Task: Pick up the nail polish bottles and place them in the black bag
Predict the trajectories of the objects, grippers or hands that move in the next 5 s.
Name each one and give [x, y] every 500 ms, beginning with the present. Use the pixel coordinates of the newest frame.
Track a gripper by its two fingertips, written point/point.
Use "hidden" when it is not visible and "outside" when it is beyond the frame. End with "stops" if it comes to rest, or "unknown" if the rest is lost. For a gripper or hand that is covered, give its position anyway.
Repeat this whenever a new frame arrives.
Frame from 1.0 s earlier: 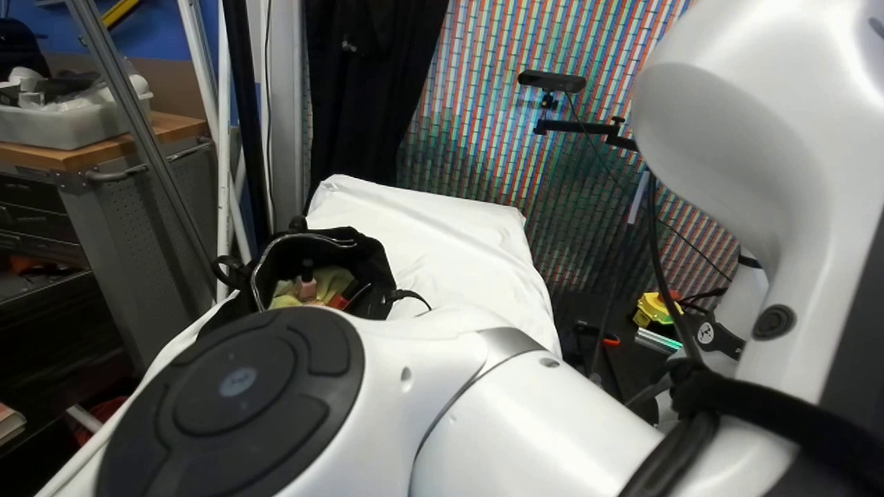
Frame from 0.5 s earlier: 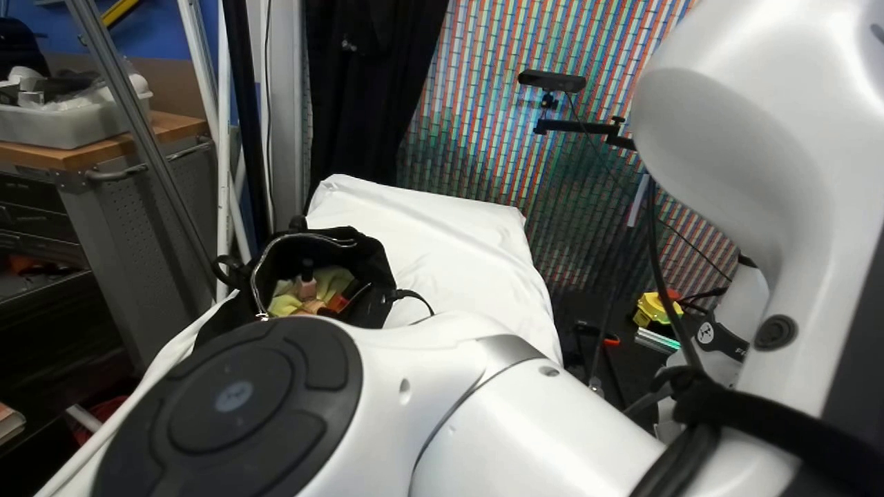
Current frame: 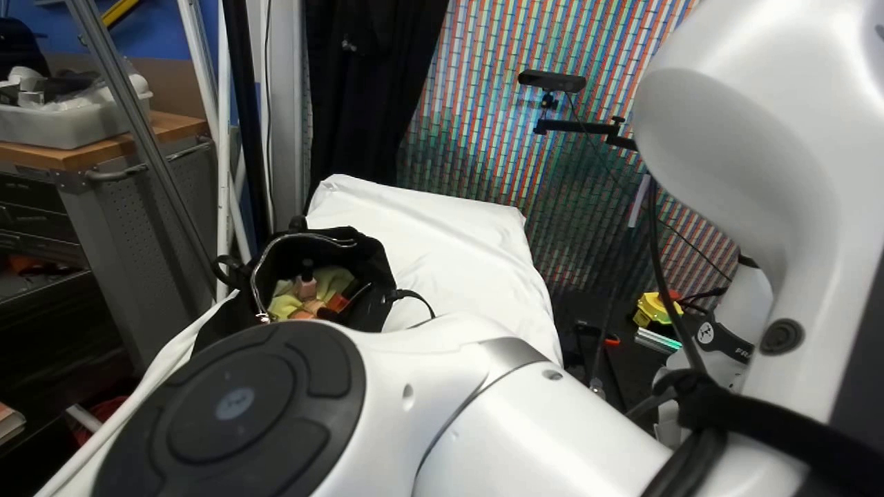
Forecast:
gripper: outside outside outside outside outside outside outside outside outside outside [240, 489]/outside

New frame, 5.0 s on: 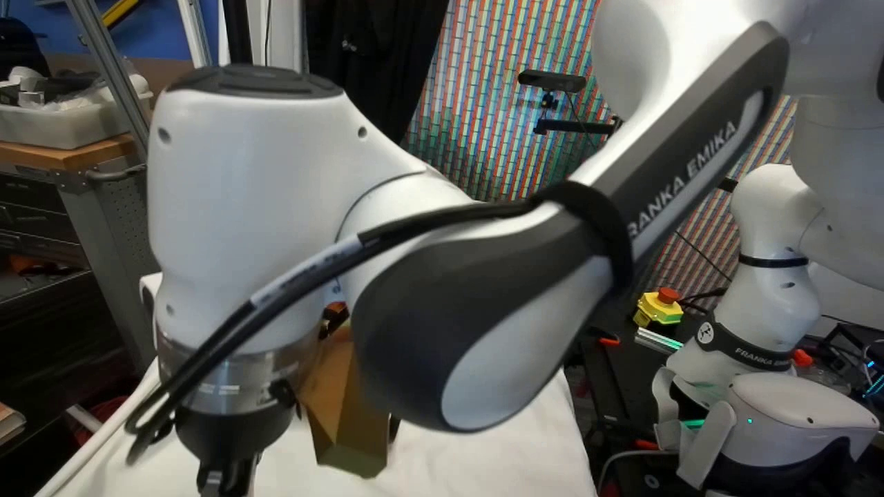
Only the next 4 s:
red nail polish bottle: hidden [253, 360] [270, 275] [284, 261] [287, 293] stops
gripper: [240, 489]/outside [251, 338]/[232, 361] [271, 271]/[253, 285] [290, 249]/[273, 260] [305, 246]/[272, 265] [343, 243]/[305, 270] [430, 233]/[397, 260] [511, 232]/[486, 258] [534, 229]/[514, 252]

